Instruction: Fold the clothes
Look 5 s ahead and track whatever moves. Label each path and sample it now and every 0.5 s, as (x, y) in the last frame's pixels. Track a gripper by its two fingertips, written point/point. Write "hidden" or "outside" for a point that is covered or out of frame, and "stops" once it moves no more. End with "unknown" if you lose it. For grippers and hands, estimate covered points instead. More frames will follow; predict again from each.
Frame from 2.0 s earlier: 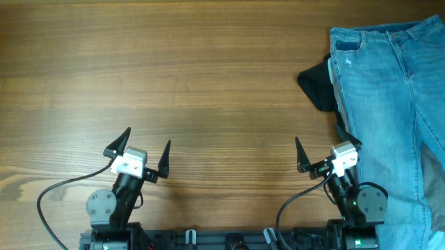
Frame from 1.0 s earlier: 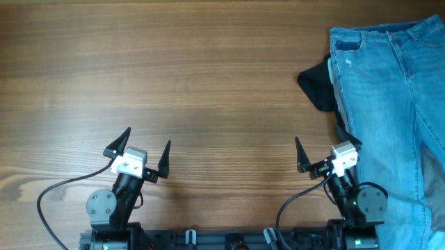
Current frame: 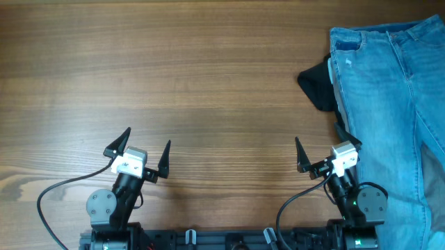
blue denim jeans: (395, 131) (395, 131) (395, 131) (395, 131) (395, 131) (395, 131) (396, 129) (399, 124) (273, 147) stops
robot's left gripper: (131, 129)/(168, 141) (131, 129)/(168, 141) (131, 129)/(168, 141) (131, 127)/(168, 139) (117, 94)/(159, 107) (125, 78)/(162, 85) (125, 81)/(162, 88) (125, 82)/(162, 89) (75, 81)/(120, 80) (148, 69)/(175, 67) (176, 72)/(192, 75)
robot's right gripper: (297, 138)/(333, 123) (297, 138)/(333, 123) (297, 138)/(333, 123) (297, 137)/(334, 123) (302, 104)/(338, 97) (332, 54)/(360, 62) (344, 78)/(351, 79) (357, 58)/(358, 58) (168, 107)/(192, 86) (287, 36)/(319, 43) (290, 46)/(321, 54)

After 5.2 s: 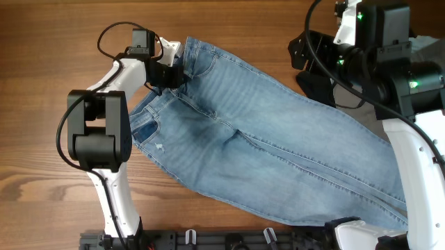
blue denim jeans: (273, 147) (174, 130) (153, 124) (156, 123) (156, 123) (156, 122) (156, 122) (155, 117) (154, 115) (156, 116) (158, 120)
robot's left gripper: (187, 79)/(187, 79) (23, 105)/(27, 95) (72, 97)/(83, 89) (71, 92)/(75, 88) (143, 88)/(153, 87) (139, 101)/(148, 99) (79, 121)/(88, 111) (64, 129)/(74, 116) (26, 202)/(25, 184) (37, 181)/(37, 180) outside
robot's right gripper: (290, 46)/(321, 54) (291, 47)/(323, 55) (285, 73)/(310, 83) (292, 93)/(306, 99) (288, 63)/(288, 63) (300, 70)/(312, 75) (294, 175)/(310, 188) (310, 146)/(311, 146) (311, 134)/(312, 134) (312, 135)/(313, 135) (331, 94)/(331, 95)

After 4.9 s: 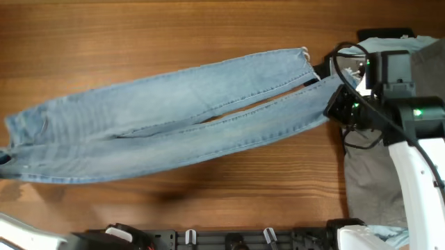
blue denim jeans: (164, 121) (133, 117) (143, 115) (140, 115) (138, 116) (146, 114) (182, 104) (193, 101) stops
robot's left gripper: outside outside (10, 118)/(13, 112) outside/(13, 124) outside (6, 126)/(12, 119) (56, 109)/(62, 102) (57, 105)/(65, 96) (144, 87)/(152, 84) (128, 100)/(148, 86) (142, 130)/(156, 107)
robot's right gripper: (331, 108)/(331, 108) (302, 76)/(302, 76) (282, 56)/(300, 67) (287, 80)/(311, 86) (287, 84)/(311, 92) (277, 71)/(295, 81) (355, 24)/(355, 25) (144, 117)/(162, 110) (241, 79)/(247, 80) (238, 85)/(252, 86) (240, 87)/(254, 88)

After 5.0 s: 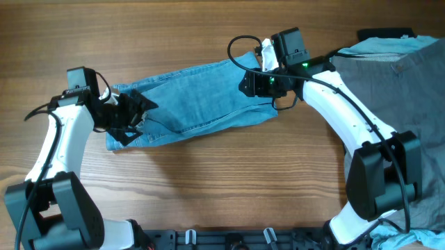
blue denim jeans: (192, 104) (189, 98) (188, 102) (188, 105) (189, 106) (186, 106) (188, 106) (207, 104) (224, 105) (226, 105) (231, 96)
robot's left gripper: (142, 131)/(157, 106) (149, 91)/(149, 91) (115, 127)/(139, 115) (140, 113)/(147, 109) (109, 120)/(131, 98) (105, 125)/(126, 114) (117, 112)/(117, 112) (217, 84)/(228, 86) (223, 79)/(252, 79) (183, 97)/(199, 91) (189, 76)/(193, 73)
robot's right gripper: (240, 87)/(254, 88) (241, 87)/(255, 88) (241, 88)/(257, 89) (248, 115)/(248, 115) (221, 100)/(222, 100) (213, 115)/(213, 116) (211, 117)/(211, 117) (216, 121)/(219, 123) (252, 95)/(260, 97) (241, 111)/(242, 111) (242, 89)/(244, 90)

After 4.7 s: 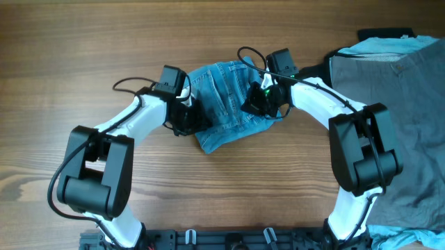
blue denim jeans: (229, 104) (232, 89) (228, 95) (231, 97) (223, 94) (109, 73) (80, 67) stops
robot's left gripper: (207, 127)/(211, 125) (190, 87)/(205, 76) (189, 102)/(189, 101) (195, 122)/(213, 105) (217, 104)/(218, 103) (79, 74)/(82, 61) (52, 85)/(79, 67) (45, 128)/(92, 115) stops
robot's right gripper: (242, 108)/(243, 108) (250, 80)/(251, 80) (227, 124)/(227, 124) (249, 106)/(249, 106) (246, 113)/(246, 113) (260, 87)/(261, 87) (288, 76)/(321, 68) (310, 135)/(353, 119) (299, 132)/(340, 110) (296, 138)/(334, 122) (296, 138)/(334, 122)

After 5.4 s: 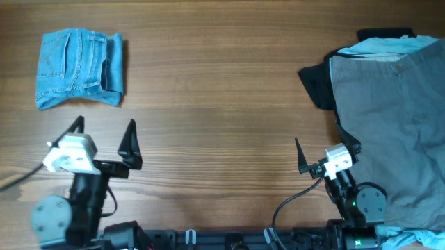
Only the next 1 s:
robot's left gripper: (82, 115)/(130, 119) (115, 131)/(151, 134) (115, 131)/(151, 134)

